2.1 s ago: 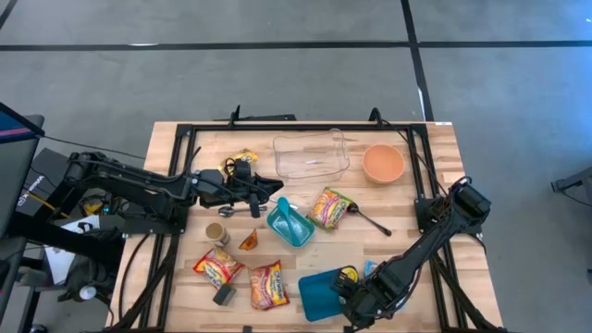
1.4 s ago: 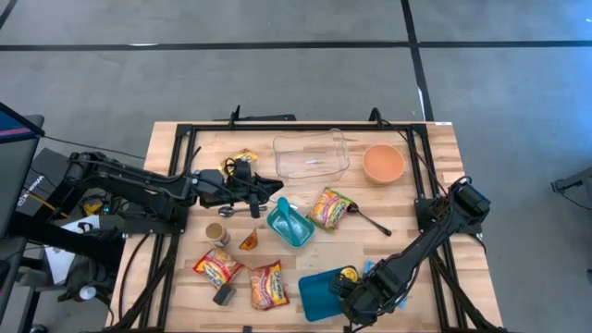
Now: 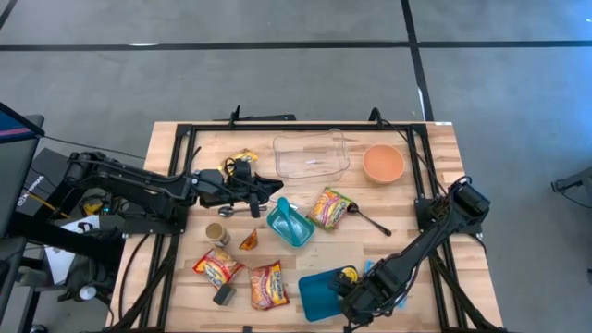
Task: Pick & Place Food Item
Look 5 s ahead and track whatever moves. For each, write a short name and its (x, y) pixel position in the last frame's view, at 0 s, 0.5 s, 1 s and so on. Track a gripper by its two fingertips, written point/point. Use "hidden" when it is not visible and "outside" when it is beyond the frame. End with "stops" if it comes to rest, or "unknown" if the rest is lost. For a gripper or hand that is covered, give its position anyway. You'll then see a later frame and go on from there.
robot's right gripper: (359, 302)/(344, 295) (364, 304)/(348, 297) (363, 305)/(347, 297) (361, 305)/(345, 296) (360, 309)/(343, 299) (357, 310)/(342, 295) (344, 300)/(337, 280) (330, 294)/(331, 273) (322, 279)/(331, 261) (325, 269)/(335, 253) (326, 239)/(329, 233)

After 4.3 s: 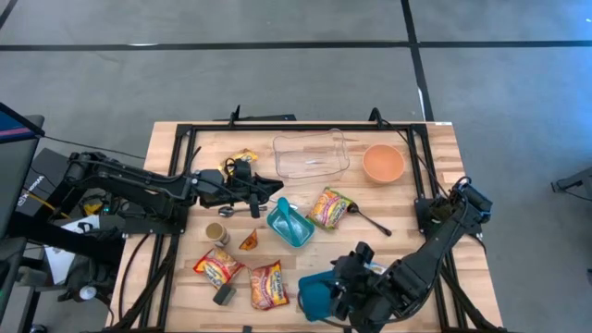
robot's right gripper: (322, 278)/(331, 261) (326, 250)/(333, 239) (318, 250)/(318, 249) (307, 274)/(307, 274) (317, 275)/(317, 274) (329, 264)/(329, 264) (352, 237)/(352, 237) (370, 221)/(370, 221) (368, 197)/(368, 197) (356, 196)/(356, 196) (348, 201)/(349, 201)

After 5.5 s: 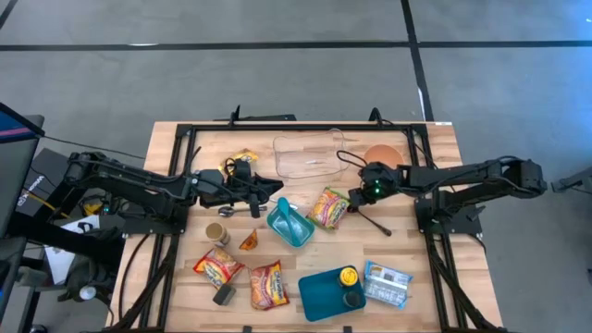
green noodle packet: (329, 208) (329, 208) (329, 209) (328, 209) (327, 209) (325, 208) (325, 208) (325, 207) (324, 204) (330, 198) (339, 199)
robot's right gripper: (348, 201)/(349, 201) (350, 198)/(355, 196) (347, 202)/(351, 200) (347, 204)/(351, 203) (346, 207)/(350, 206) (340, 206)/(343, 205) (340, 203)/(343, 203) (342, 203)/(342, 203) (338, 199)/(338, 199) (339, 193)/(339, 193) (343, 194)/(343, 194)

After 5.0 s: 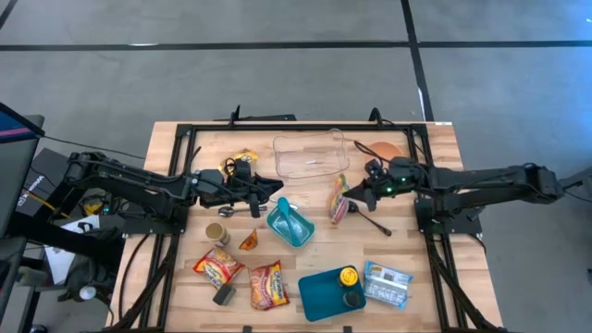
green noodle packet: (339, 199) (336, 174) (333, 149) (331, 148) (333, 145) (334, 146) (334, 151) stops
robot's right gripper: (343, 194)/(343, 194) (344, 170)/(344, 170) (337, 142)/(337, 142) (332, 142)/(332, 142) (336, 131)/(336, 131) (341, 145)/(341, 145) (342, 151)/(342, 151) (344, 157)/(344, 157) (344, 160)/(345, 159) (344, 160)/(346, 157) (352, 154)/(354, 151)

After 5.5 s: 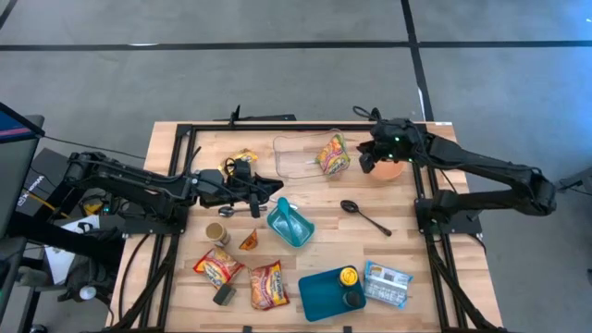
robot's left gripper: (283, 183)/(284, 184) (283, 183)/(284, 184) (283, 178)/(283, 179) (283, 176)/(283, 178) (283, 176)/(283, 177) (279, 148)/(280, 149) (266, 119)/(267, 120) (251, 106)/(253, 107) (244, 125)/(246, 125) (246, 160)/(247, 161) (236, 169)/(236, 169)
robot's right gripper: (357, 148)/(359, 146) (353, 171)/(353, 170) (345, 191)/(345, 191) (347, 208)/(347, 208) (346, 183)/(346, 183) (347, 151)/(347, 151) stops

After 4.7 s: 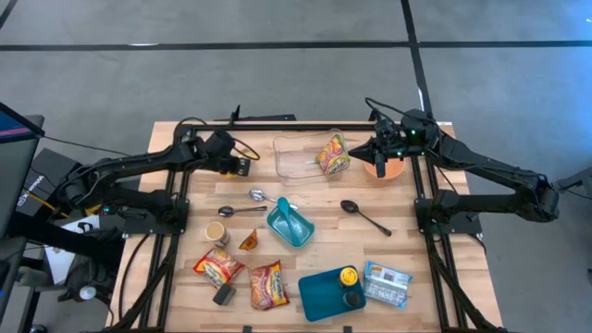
robot's left gripper: (241, 165)/(241, 165) (236, 168)/(236, 168) (236, 165)/(236, 165) (230, 163)/(237, 167) (227, 167)/(233, 172) (227, 166)/(233, 171) (228, 167)/(234, 172) (229, 169)/(235, 174) (230, 170)/(234, 173) (231, 171)/(233, 172) (237, 168)/(237, 168)

